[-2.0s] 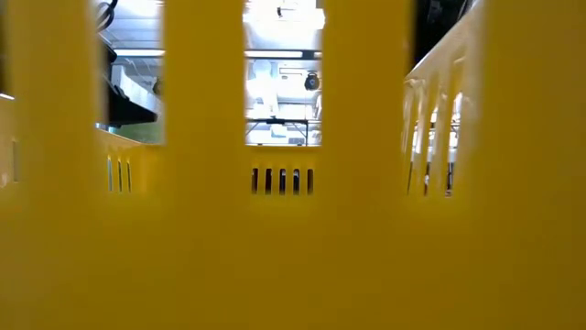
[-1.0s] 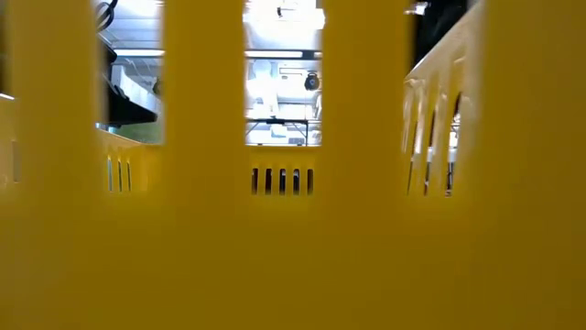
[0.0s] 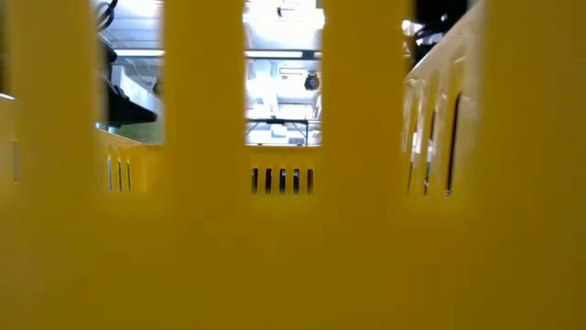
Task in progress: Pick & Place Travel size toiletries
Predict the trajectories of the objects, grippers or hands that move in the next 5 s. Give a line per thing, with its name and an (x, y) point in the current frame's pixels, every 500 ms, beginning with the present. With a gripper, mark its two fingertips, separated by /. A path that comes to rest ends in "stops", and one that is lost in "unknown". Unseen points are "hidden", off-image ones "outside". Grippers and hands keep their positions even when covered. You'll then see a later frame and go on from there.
small green toiletry bottle: hidden hidden hidden hidden hidden hidden (287, 70) (267, 108) (262, 127) (273, 181) hidden
right gripper: (407, 188)/(426, 192) (411, 196)/(429, 199) (415, 201)/(429, 203) (417, 202)/(428, 204) (402, 180)/(413, 186) (351, 105)/(362, 114) (271, 62)/(284, 79) (254, 82)/(266, 97) (251, 106)/(266, 119) (242, 123)/(250, 146) (250, 79)/(260, 107)

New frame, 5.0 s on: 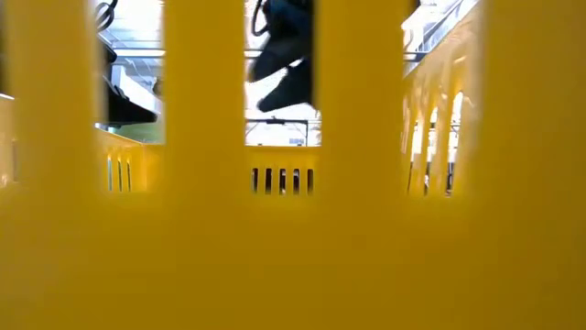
right gripper: (250, 79)/(260, 107) (334, 60)/(343, 84) outside outside outside outside outside outside outside outside outside

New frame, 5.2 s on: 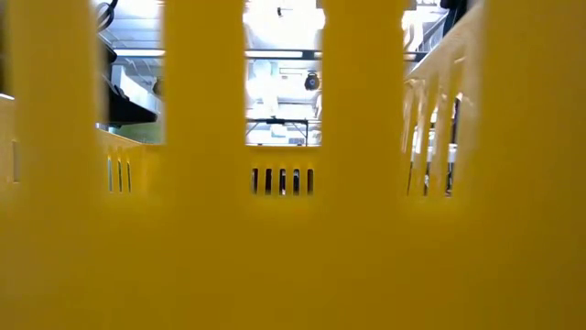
round green bottle with blue label: hidden hidden hidden hidden hidden (342, 83) (321, 83) (286, 86) (284, 115) (274, 134) (280, 170)
right gripper: outside outside outside (439, 174)/(460, 182) (408, 145)/(430, 155) (351, 89)/(379, 101) (301, 61)/(336, 74) (262, 62)/(301, 75) (260, 96)/(294, 104) (255, 123)/(285, 127) (251, 130)/(274, 144)

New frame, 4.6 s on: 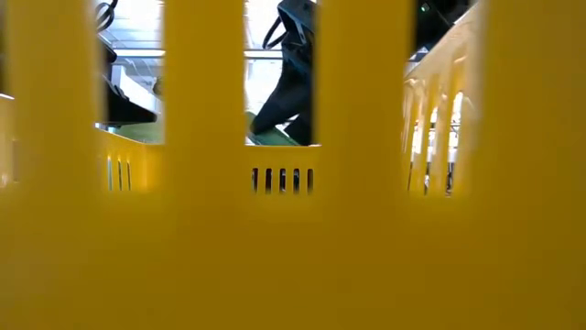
round green bottle with blue label: (270, 138) (284, 182) hidden hidden hidden hidden hidden hidden hidden hidden hidden
right gripper: (253, 129)/(283, 132) (251, 130)/(270, 148) (247, 114)/(264, 141) (269, 70)/(277, 92) (307, 73)/(314, 95) (345, 77)/(351, 98) (360, 89)/(366, 109) outside outside outside outside

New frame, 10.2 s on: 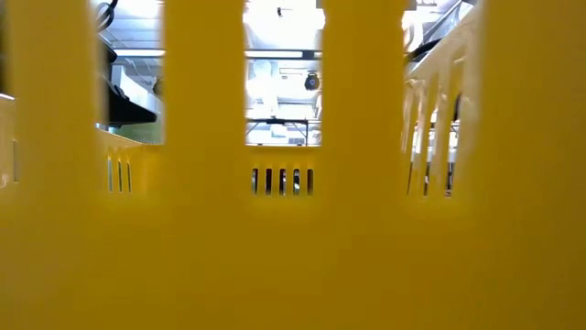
flat green bottle with blue label: hidden hidden (443, 170) (403, 138) (349, 90) (312, 47) (282, 27) (273, 94) (267, 105) hidden hidden
right gripper: outside outside (439, 159)/(449, 182) (394, 128)/(403, 154) (341, 82)/(349, 111) (304, 41)/(310, 72) (271, 15)/(277, 52) (255, 83)/(262, 115) (245, 88)/(252, 124) (250, 60)/(253, 96) (255, 32)/(254, 68)

